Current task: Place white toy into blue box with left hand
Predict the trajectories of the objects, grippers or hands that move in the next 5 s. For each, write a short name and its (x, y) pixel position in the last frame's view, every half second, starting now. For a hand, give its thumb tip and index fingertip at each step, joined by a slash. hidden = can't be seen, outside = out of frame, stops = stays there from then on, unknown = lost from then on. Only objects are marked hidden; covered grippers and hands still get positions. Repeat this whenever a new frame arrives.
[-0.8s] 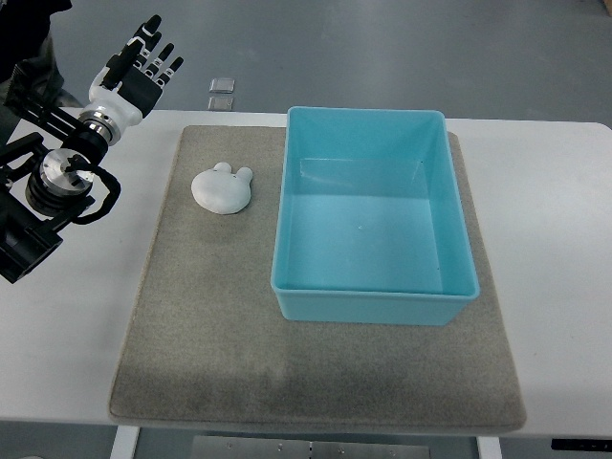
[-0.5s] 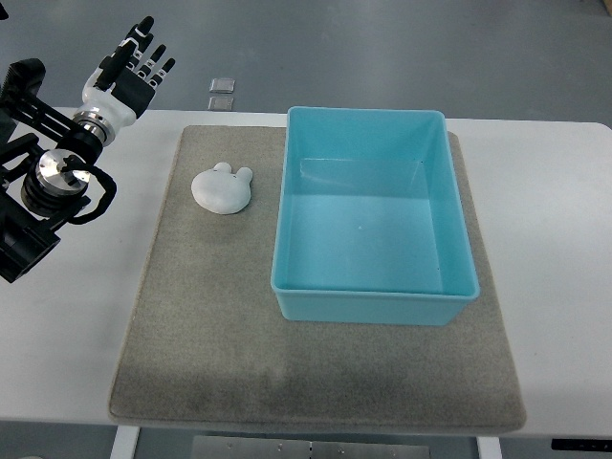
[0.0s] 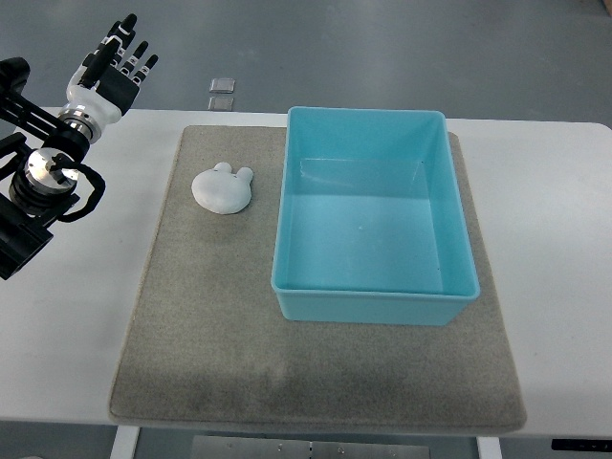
white plush bunny toy: (222, 189) (222, 189) (222, 189) (222, 189) (222, 189) (222, 189) (222, 189) (220, 191) (214, 172) (257, 129) (327, 171)
black and white robot hand: (132, 16)/(119, 23) (140, 23)/(125, 24) (164, 59)/(152, 32) (189, 96)/(178, 39) (207, 148)/(214, 75) (207, 198)/(233, 126) (209, 215)/(238, 151) (216, 216)/(241, 168) (217, 190)/(232, 160) (260, 145)/(274, 114) (326, 188)/(347, 158)

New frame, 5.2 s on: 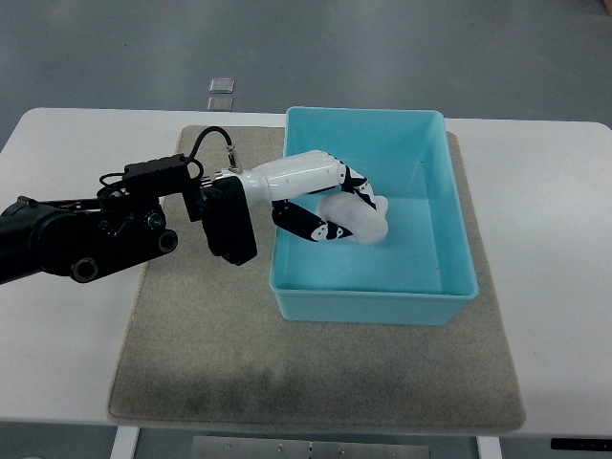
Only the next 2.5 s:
white plush bunny toy: (353, 216) (357, 225) (361, 234) (365, 243) stops
black and white robot hand: (351, 233)/(375, 207) (321, 172)/(322, 137) (291, 112)/(270, 68) (261, 51)/(217, 0) (156, 11)/(116, 1) (128, 18)/(98, 23)

